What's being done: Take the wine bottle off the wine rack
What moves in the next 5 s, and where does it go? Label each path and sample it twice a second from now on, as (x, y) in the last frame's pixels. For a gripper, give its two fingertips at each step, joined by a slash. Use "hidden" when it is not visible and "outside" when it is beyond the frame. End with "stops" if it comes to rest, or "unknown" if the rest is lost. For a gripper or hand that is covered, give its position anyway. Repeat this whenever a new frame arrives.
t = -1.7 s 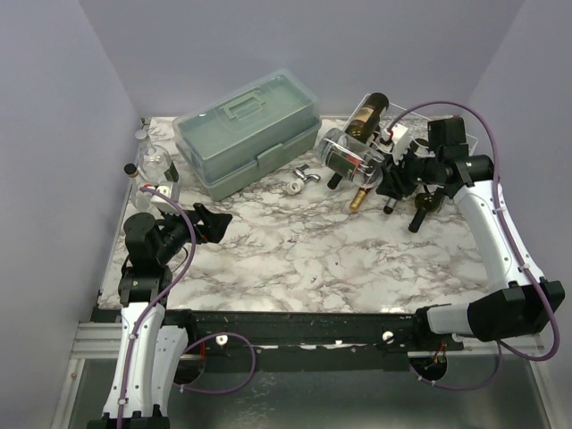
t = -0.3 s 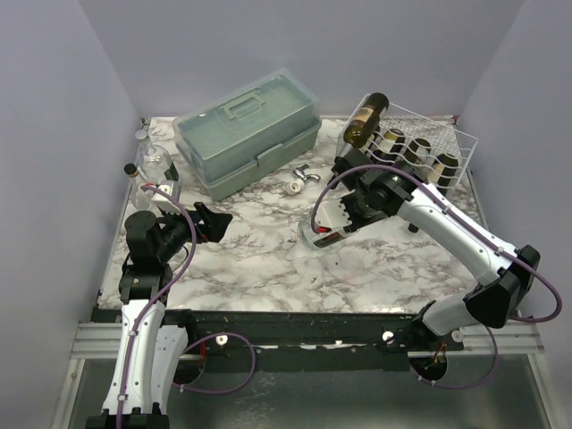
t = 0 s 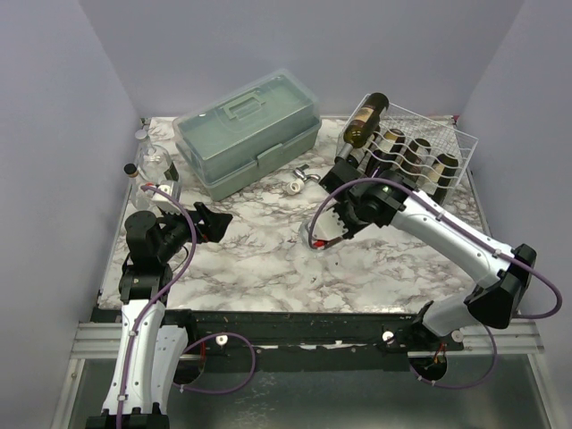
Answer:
clear glass bottle: (327, 227) (324, 232) (323, 236) stops
robot's left gripper: (205, 211)/(231, 214) (205, 211)/(231, 214) (205, 211)/(231, 214) (204, 211)/(231, 214) (204, 211)/(231, 214) (205, 211)/(231, 214) (218, 211)/(240, 216) (247, 223)/(264, 236) (269, 237)/(286, 253) (281, 240)/(299, 259) (284, 226)/(307, 244)
robot's right gripper: (366, 211)/(359, 201) (355, 213)/(346, 206) (348, 215)/(339, 210) (345, 218)/(335, 213) (349, 226)/(320, 209) (348, 232)/(318, 211) (367, 238)/(347, 205) (376, 237)/(370, 197) (375, 245)/(377, 206) (375, 212)/(397, 182) (364, 200)/(391, 184)

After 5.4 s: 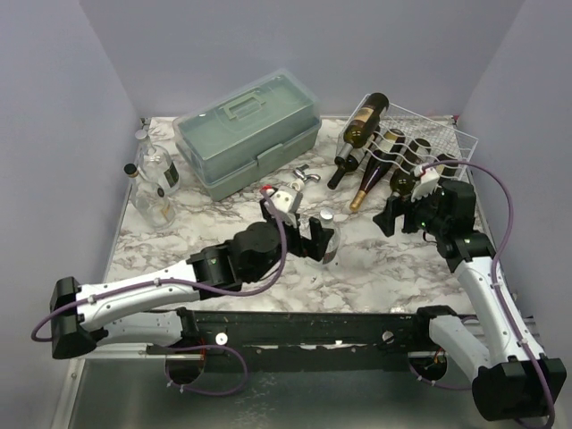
clear glass bottle: (323, 239) (323, 239) hidden (323, 239) (320, 237) (297, 232) (252, 222) (215, 213) (202, 206) (193, 199) (188, 192)
robot's left gripper: (299, 215)/(331, 229) (309, 207)/(343, 221) (317, 214)/(344, 226) (315, 217)/(335, 224) (320, 216)/(332, 219) (297, 212)/(309, 216) (245, 201)/(257, 203) (200, 193)/(212, 192) (184, 194)/(195, 191) (175, 186)/(186, 181) (172, 176)/(183, 172)

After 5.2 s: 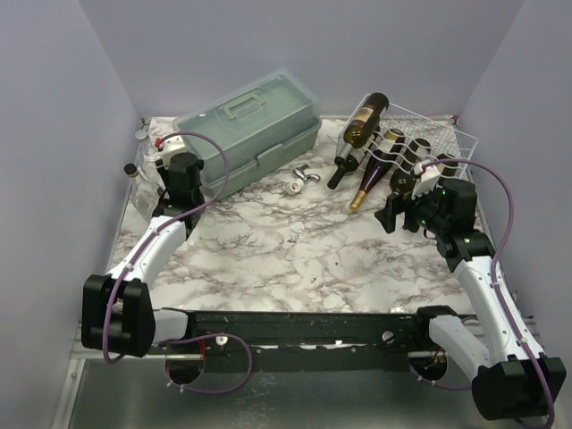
robot's left gripper: (169, 173)/(180, 169) (165, 166)/(176, 162) (159, 162)/(176, 156) (140, 146)/(173, 131) (180, 160)/(213, 161) (205, 194)/(233, 200) (206, 194)/(234, 202) (208, 198)/(235, 204) stops
robot's right gripper: (377, 212)/(404, 201) (377, 213)/(404, 201) (376, 213)/(403, 202) (376, 213)/(403, 202) (376, 213)/(403, 201) (369, 214)/(391, 199) (351, 172)/(371, 159) (326, 158)/(354, 154) (331, 148)/(359, 155) (334, 148)/(353, 156) (336, 149)/(351, 157)

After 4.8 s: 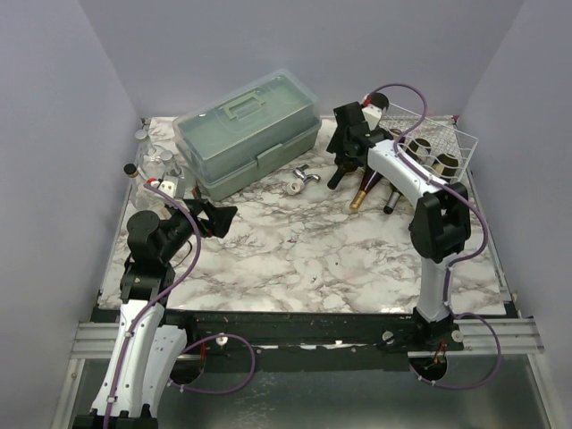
green wine bottle with brown label: (364, 123) (364, 123) (364, 123) (364, 123) (364, 122) (367, 116) (373, 106) (369, 105) (346, 112) (336, 140) (328, 167)
robot's left gripper: (208, 199)/(235, 206) (208, 199)/(235, 206) (208, 199)/(235, 206) (208, 199)/(235, 206) (208, 199)/(235, 206) (208, 199)/(235, 206) (208, 198)/(235, 205) (208, 199)/(235, 206) (208, 199)/(235, 205) (212, 200)/(238, 208) (223, 200)/(246, 209)
robot's right gripper: (335, 149)/(352, 158) (338, 148)/(352, 155) (337, 150)/(350, 157) (339, 152)/(349, 157) (341, 153)/(349, 158) (345, 151)/(353, 156) (352, 145)/(360, 149) (355, 152)/(364, 154) (350, 164)/(358, 161) (353, 189)/(360, 183) (361, 204)/(366, 196)

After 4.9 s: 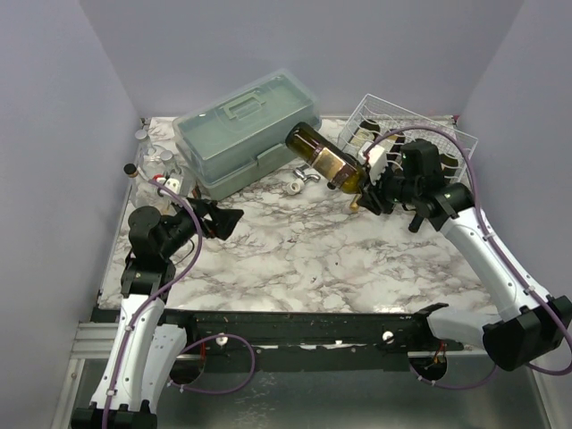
green wine bottle with brown label: (329, 161) (330, 187) (334, 214) (338, 239) (337, 256) (334, 262) (333, 263) (333, 264) (334, 263) (330, 262) (323, 260)
robot's left gripper: (217, 200)/(242, 209) (230, 202)/(250, 212) (248, 209)/(262, 219) (274, 218)/(285, 231) (299, 225)/(308, 240) (329, 242)/(336, 253) (340, 259)/(346, 265) (344, 269)/(349, 273) (345, 269)/(350, 272) (340, 266)/(348, 271) (323, 257)/(335, 268)
robot's right gripper: (358, 200)/(364, 192) (370, 215)/(373, 205) (386, 226)/(386, 215) (390, 235)/(387, 225) (384, 242)/(379, 232) (377, 240)/(371, 231) (375, 241)/(370, 231) (375, 241)/(370, 231) (376, 243)/(369, 230) (380, 257)/(369, 222) (356, 242)/(364, 208)

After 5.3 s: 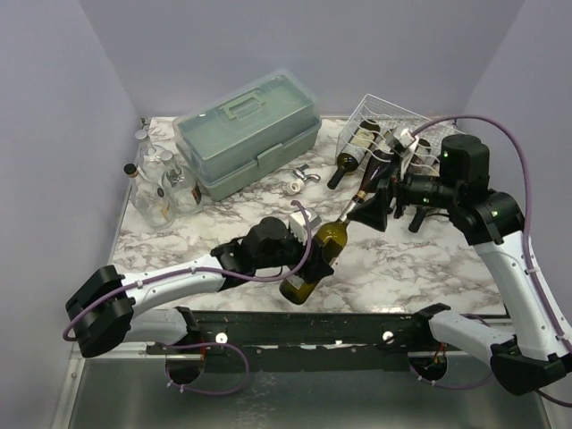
green wine bottle with brown label: (318, 258) (316, 249) (319, 248) (323, 249) (327, 248) (320, 226) (272, 223) (231, 211) (215, 201) (211, 198) (209, 197)
robot's left gripper: (318, 253)/(333, 269) (311, 239)/(332, 254) (315, 239)/(337, 255) (317, 239)/(339, 256) (316, 238)/(341, 260) (296, 223)/(321, 246) (228, 204)/(255, 228) (192, 214)/(217, 237) (185, 220)/(209, 241) (188, 225)/(211, 244) (188, 225)/(211, 245)
robot's right gripper: (348, 213)/(362, 188) (345, 186)/(362, 179) (336, 194)/(345, 193) (337, 193)/(340, 192) (335, 191)/(338, 190) (324, 177)/(328, 174) (263, 184)/(266, 177) (205, 180)/(210, 172) (194, 167)/(200, 160) (190, 166)/(197, 159) (182, 172)/(202, 151)

